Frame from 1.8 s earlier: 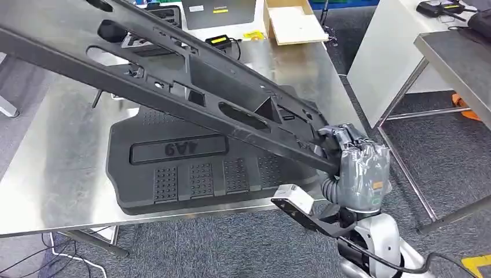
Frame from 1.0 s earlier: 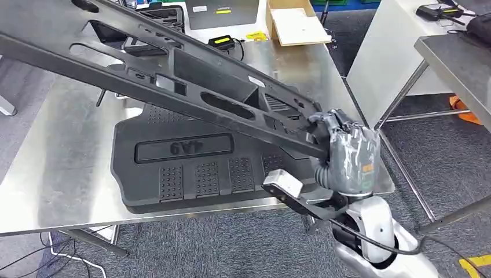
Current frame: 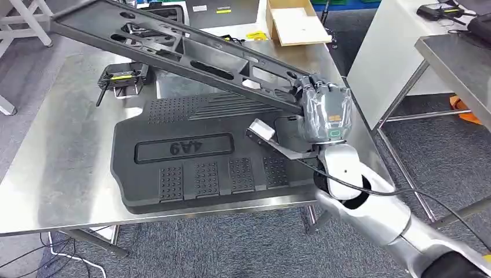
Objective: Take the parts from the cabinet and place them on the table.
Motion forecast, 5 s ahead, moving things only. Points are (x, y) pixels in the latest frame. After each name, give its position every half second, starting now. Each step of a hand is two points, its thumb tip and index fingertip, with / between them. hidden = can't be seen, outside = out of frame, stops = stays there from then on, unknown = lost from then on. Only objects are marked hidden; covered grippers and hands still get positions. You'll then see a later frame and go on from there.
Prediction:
black plastic license plate holder: (183, 56) (189, 61) (184, 78) (211, 88) (229, 100) (238, 109) (237, 110) stops
five-fingered robot hand: (297, 100)/(294, 84) (292, 101)/(290, 88) (276, 98)/(273, 83) (276, 101)/(276, 85) (283, 114)/(285, 98) (280, 133)/(285, 105) (264, 143)/(272, 99) (254, 147)/(273, 106) (264, 137)/(309, 94) (274, 126)/(345, 82) (289, 122)/(380, 78)

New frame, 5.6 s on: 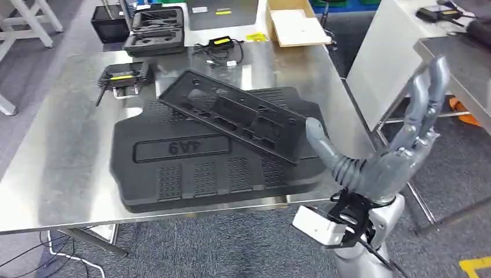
black plastic license plate holder: (237, 114) (240, 109) (238, 105) (234, 96) (242, 84) (239, 69) (239, 54) (233, 47) (231, 41) stops
five-fingered robot hand: (311, 121)/(420, 78) (317, 120)/(426, 77) (321, 119)/(431, 75) (325, 119)/(437, 73) (332, 120)/(448, 74) (324, 118)/(437, 72) (335, 115)/(444, 68) (333, 113)/(429, 66) (351, 122)/(425, 81) (353, 139)/(413, 99) (351, 157)/(399, 115)

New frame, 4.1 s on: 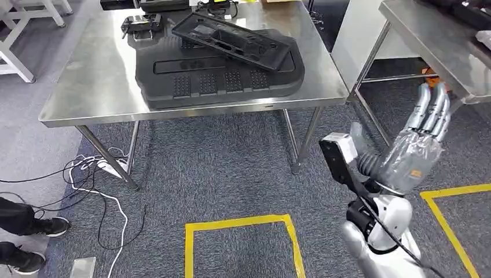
black plastic license plate holder: (231, 40) (231, 40) (232, 39) (232, 39) (233, 41) (227, 42) (224, 41) (227, 39) (230, 38) (234, 36) (239, 33)
five-fingered robot hand: (355, 124)/(424, 85) (353, 143)/(410, 102) (351, 161)/(396, 119) (349, 170)/(386, 128) (348, 148)/(396, 108) (352, 137)/(412, 97) (357, 137)/(417, 95) (361, 139)/(415, 96) (365, 141)/(412, 96) (367, 141)/(414, 98) (370, 141)/(418, 99)

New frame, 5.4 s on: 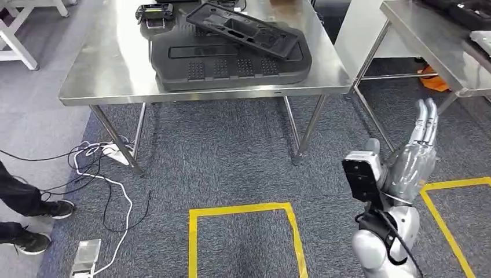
black plastic license plate holder: (242, 30) (239, 25) (245, 21) (232, 16) (239, 15) (229, 9) (225, 7) (230, 5) (241, 3) (278, 4) (314, 6)
five-fingered robot hand: (372, 140)/(421, 101) (353, 162)/(400, 141) (328, 230)/(351, 214) outside outside outside outside outside outside outside outside
human hand on the right: outside outside outside outside (3, 93)/(9, 91) outside outside outside (21, 72)/(26, 70) (59, 58)/(64, 56) (97, 45)/(101, 43)

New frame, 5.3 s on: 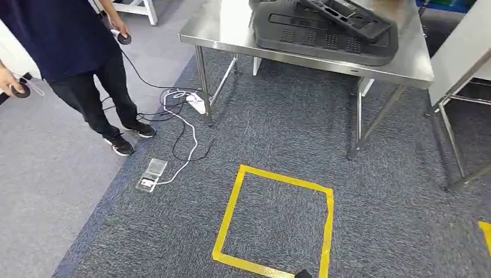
black plastic license plate holder: (341, 12) (353, 10) (383, 17) (411, 23) (446, 36) hidden hidden hidden hidden hidden hidden
human hand on the left: (23, 91)/(14, 96) (35, 88)/(26, 92) (63, 74)/(54, 79) (89, 64)/(81, 67) (121, 54)/(114, 57) (147, 48)/(140, 50) (178, 42)/(171, 44) (206, 38)/(199, 40) (236, 37)/(229, 38) (264, 38)/(257, 39) (298, 44)/(290, 45)
human hand on the right: (125, 36)/(129, 34) (133, 36)/(137, 33) (158, 30)/(162, 27) (181, 25)/(185, 23) (211, 24)/(215, 22) (236, 22)/(241, 20) (265, 22)/(270, 20) (294, 24)/(299, 22) (329, 29)/(334, 27) (360, 36)/(366, 35) (396, 51)/(402, 50)

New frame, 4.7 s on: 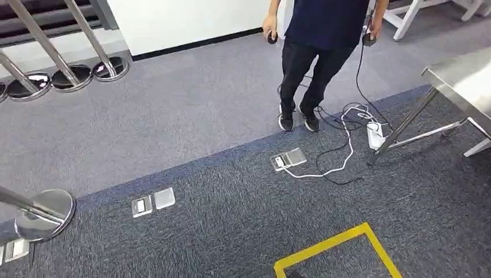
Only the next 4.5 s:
human hand on the left: (274, 38)/(266, 40) (306, 45)/(299, 46) (334, 52)/(326, 53) (366, 61)/(357, 62) (396, 72)/(386, 71) (429, 88)/(418, 86) (460, 101)/(449, 100) outside outside outside
human hand on the right: (371, 38)/(377, 38) (408, 53)/(415, 52) (443, 66)/(450, 66) (467, 80)/(474, 80) outside outside outside outside outside outside

